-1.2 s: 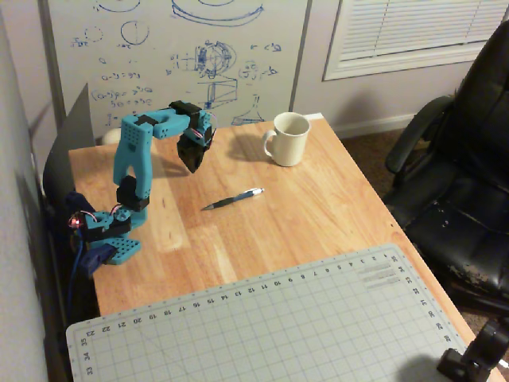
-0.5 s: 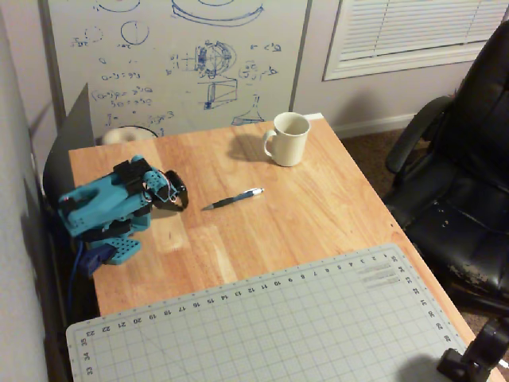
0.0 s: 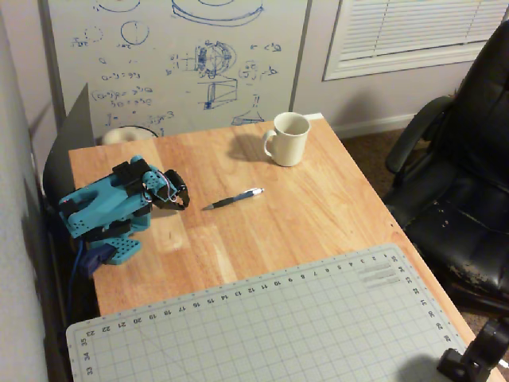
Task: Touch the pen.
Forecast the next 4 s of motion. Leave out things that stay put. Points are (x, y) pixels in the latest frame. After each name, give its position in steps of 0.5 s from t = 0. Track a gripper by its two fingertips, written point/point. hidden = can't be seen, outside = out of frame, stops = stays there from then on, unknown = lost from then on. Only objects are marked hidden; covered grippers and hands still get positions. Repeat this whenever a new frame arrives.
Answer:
black robot gripper: (182, 209)/(185, 208) (188, 197)/(192, 196) (208, 165)/(212, 163) (233, 184)/(236, 183) (229, 202)/(233, 201) (231, 197)/(236, 195) stops

